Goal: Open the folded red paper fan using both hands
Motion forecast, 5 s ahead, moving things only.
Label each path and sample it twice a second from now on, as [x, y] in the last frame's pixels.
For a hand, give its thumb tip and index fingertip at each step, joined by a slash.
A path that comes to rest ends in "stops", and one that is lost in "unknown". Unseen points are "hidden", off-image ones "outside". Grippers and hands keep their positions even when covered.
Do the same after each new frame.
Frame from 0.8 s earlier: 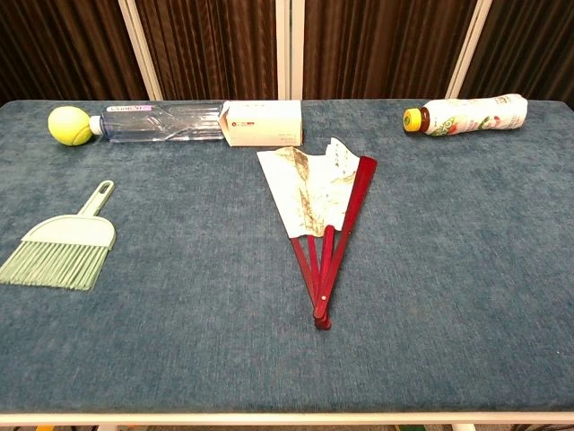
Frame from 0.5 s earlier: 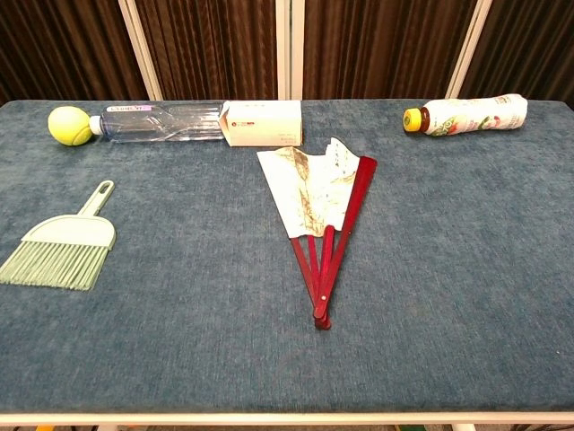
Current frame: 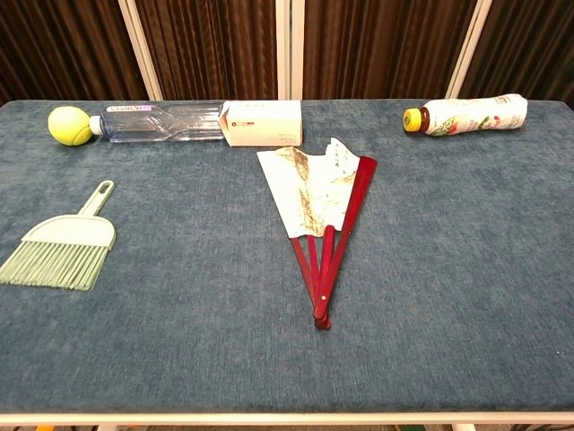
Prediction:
red paper folding fan: [318, 209] [318, 209] [318, 209] [300, 205] [292, 155] [272, 75] [232, 29] [191, 35] [191, 40] [195, 51] [236, 50]
left robot hand: outside outside outside outside outside [65, 110]/[79, 63] [124, 110]/[131, 80] [178, 108]/[170, 94] [177, 77]/[168, 98] [154, 84]/[135, 112] [99, 94]/[74, 86]
right robot hand: outside [402, 211]/[370, 159] [361, 222]/[342, 184] [335, 208]/[324, 198] [317, 143]/[306, 134] [300, 47]/[291, 43] outside [206, 2]/[197, 0] [201, 3]/[192, 0] [219, 3]/[214, 0] [300, 2]/[301, 0]

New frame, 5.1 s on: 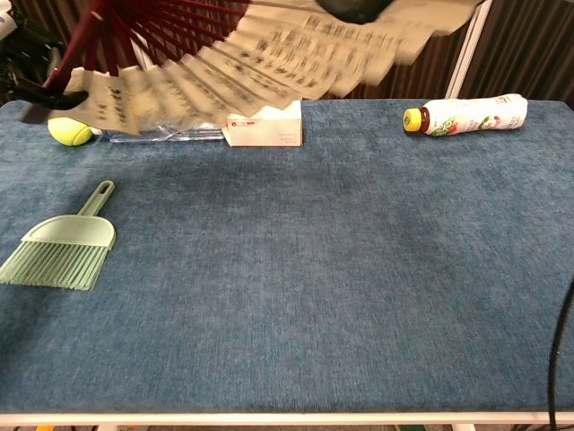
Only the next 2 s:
red paper folding fan: [247, 49] [277, 47] [304, 63] [296, 186] [308, 230]
left robot hand: [87, 95]/[61, 79] [78, 89]/[53, 75] [91, 105]/[74, 91] [121, 166]/[145, 76] [122, 203]/[161, 98]
right robot hand: [319, 2]/[321, 0] [369, 6]/[373, 0] [425, 37]/[410, 22] [471, 150]/[401, 56] [511, 186]/[432, 71]

